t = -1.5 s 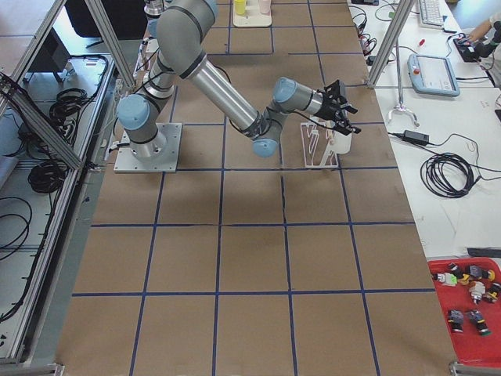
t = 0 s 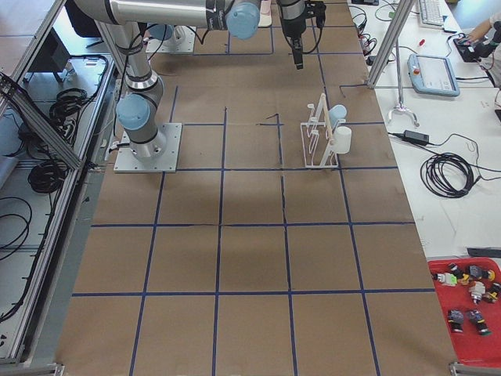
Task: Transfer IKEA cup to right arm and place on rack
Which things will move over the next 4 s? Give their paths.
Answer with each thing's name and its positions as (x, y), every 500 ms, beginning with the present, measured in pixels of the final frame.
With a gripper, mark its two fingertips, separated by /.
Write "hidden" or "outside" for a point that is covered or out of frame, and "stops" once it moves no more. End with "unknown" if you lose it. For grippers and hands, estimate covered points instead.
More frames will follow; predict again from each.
robot's right gripper: (297, 49)/(298, 67) (265, 33)/(264, 49) (263, 36)/(264, 52) (267, 42)/(267, 58) stops

